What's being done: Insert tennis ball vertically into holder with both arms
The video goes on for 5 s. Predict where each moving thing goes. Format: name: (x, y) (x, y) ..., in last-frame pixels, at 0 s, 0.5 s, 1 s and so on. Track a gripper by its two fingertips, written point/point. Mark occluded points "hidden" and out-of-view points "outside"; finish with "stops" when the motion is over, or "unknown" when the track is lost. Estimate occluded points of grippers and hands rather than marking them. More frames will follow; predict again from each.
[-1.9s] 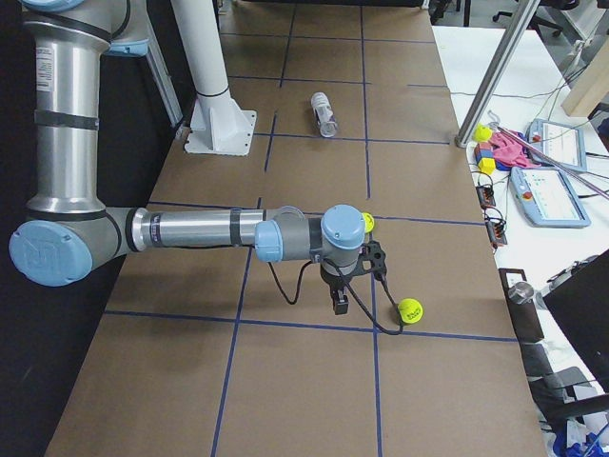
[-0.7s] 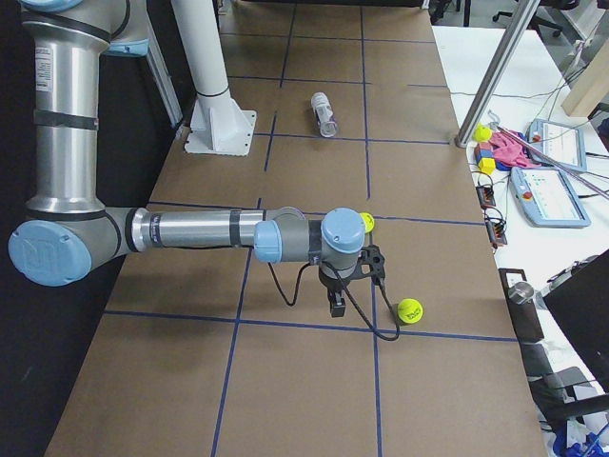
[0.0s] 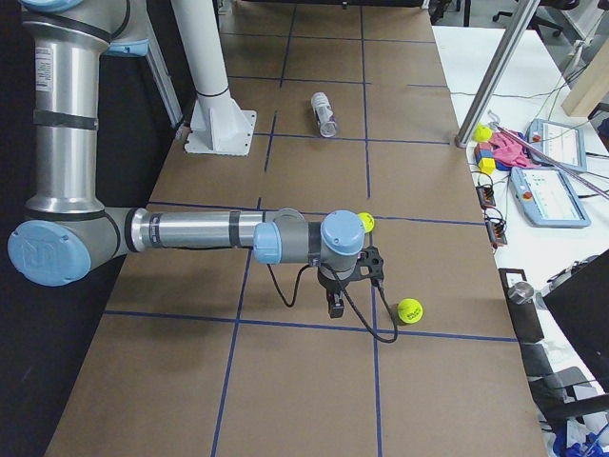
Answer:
robot's left gripper: (347, 2)/(344, 8) (352, 25)/(343, 30) (348, 64)/(333, 67) (342, 90)/(324, 93) (344, 101)/(324, 104) (342, 112)/(321, 115) (336, 117)/(316, 119) (336, 117)/(315, 120) (336, 120)/(316, 124) stops

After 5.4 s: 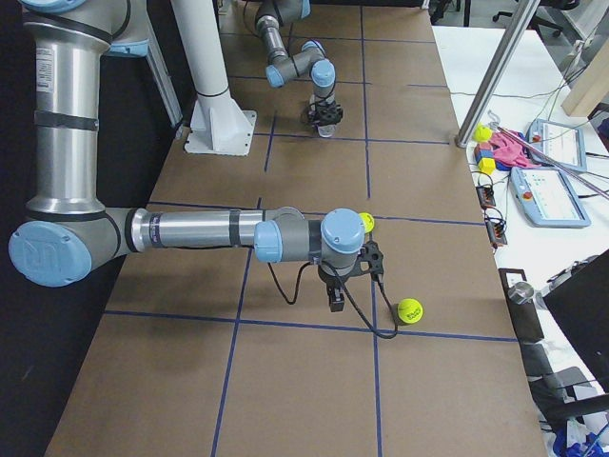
clear tennis ball can: (324, 114) (330, 114) (337, 113) (344, 108) (346, 106) (345, 108) (339, 112) stops
yellow tennis ball: (364, 223) (364, 223) (364, 223) (364, 223) (364, 223) (364, 223) (364, 223) (364, 223) (364, 223) (365, 220) (371, 207)
robot's left gripper: (334, 124)/(317, 128) (335, 124)/(321, 127) (345, 118)/(331, 122) (359, 107)/(346, 113) (361, 95)/(347, 99) (358, 97)/(344, 100) (352, 102)/(338, 105) stops
robot's right gripper: (328, 271)/(333, 303) (329, 269)/(335, 301) (331, 270)/(339, 302) (338, 261)/(348, 292) (360, 224)/(369, 252) (363, 198)/(370, 222) (370, 193)/(375, 214) (370, 199)/(374, 220) (362, 208)/(366, 228) (362, 214)/(365, 232) (369, 205)/(372, 219)

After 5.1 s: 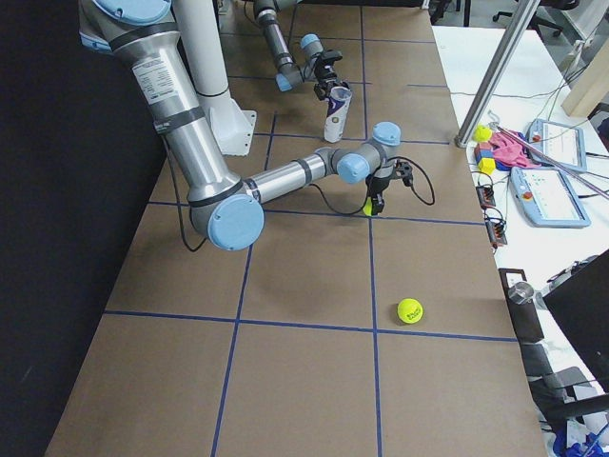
yellow tennis ball: (372, 206) (362, 144) (352, 100) (344, 92) (336, 85) (332, 106) (329, 127) (327, 136) stops
robot's left gripper: (349, 104)/(335, 107) (347, 106)/(333, 109) (346, 106)/(331, 109) (345, 107)/(330, 110) (345, 107)/(329, 110) (345, 106)/(329, 109) (345, 106)/(329, 109) (343, 107)/(326, 110) (338, 109)/(318, 112) stops
robot's right gripper: (370, 200)/(374, 214) (374, 138)/(375, 153) (351, 84)/(349, 100) (340, 72)/(338, 87) (336, 78)/(334, 93) (338, 77)/(335, 97) (348, 83)/(344, 104) (372, 132)/(371, 155) (385, 172)/(387, 194) (395, 221)/(400, 245) (398, 260)/(405, 286)

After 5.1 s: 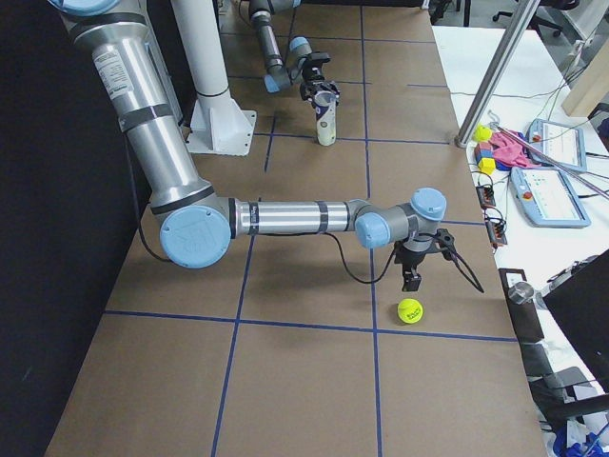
yellow tennis ball: (410, 310) (410, 310) (410, 311) (411, 312) (411, 313) (411, 313) (413, 291) (416, 254) (408, 207) (364, 130) (342, 94)
robot's right gripper: (398, 263)/(405, 289) (394, 282)/(403, 309) (397, 289)/(407, 316) (402, 296)/(411, 323) (402, 303)/(411, 330) (402, 300)/(411, 326) (406, 303)/(416, 328) (415, 290)/(423, 308) (407, 192)/(409, 209) (357, 109)/(355, 124) (339, 81)/(336, 96)

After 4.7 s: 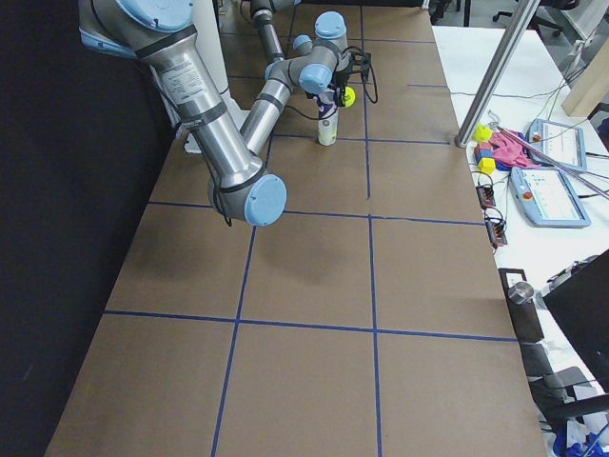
yellow tennis ball: (345, 96) (340, 92) (334, 87) (330, 104) (327, 124) (327, 124) (327, 124) hidden (327, 124) stops
robot's left gripper: (343, 102)/(323, 106) (342, 102)/(322, 106) (343, 102)/(322, 106) (343, 102)/(323, 105) (343, 98)/(323, 102) (339, 86)/(319, 89) (345, 72)/(325, 75) (377, 59)/(362, 66) (396, 51)/(386, 62) (398, 31)/(391, 43) (388, 8)/(385, 18)
robot's right gripper: (345, 91)/(343, 106) (337, 79)/(335, 94) (333, 79)/(332, 94) (332, 75)/(329, 96) (337, 77)/(334, 98) (348, 84)/(345, 106) (363, 102)/(361, 123) (388, 149)/(389, 170) (400, 200)/(404, 225) (409, 249)/(414, 279) (405, 273)/(410, 305)

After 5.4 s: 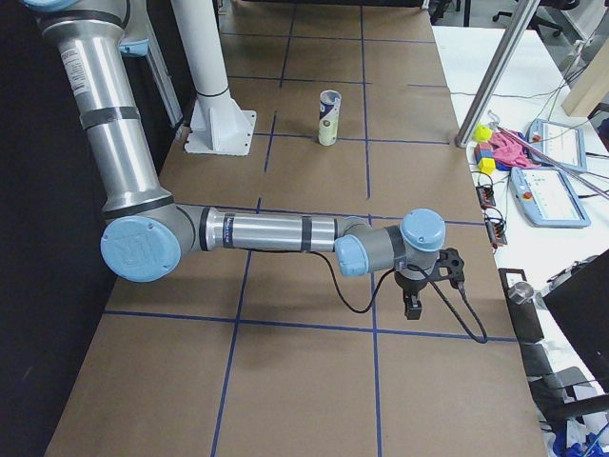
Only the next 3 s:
robot's left gripper: outside/(380, 3) outside outside outside outside/(360, 1) stops
robot's right gripper: (404, 281)/(409, 313) (399, 290)/(403, 323) (395, 284)/(398, 315) (392, 281)/(398, 312) (391, 278)/(398, 310) (390, 278)/(398, 310) (387, 282)/(394, 313)

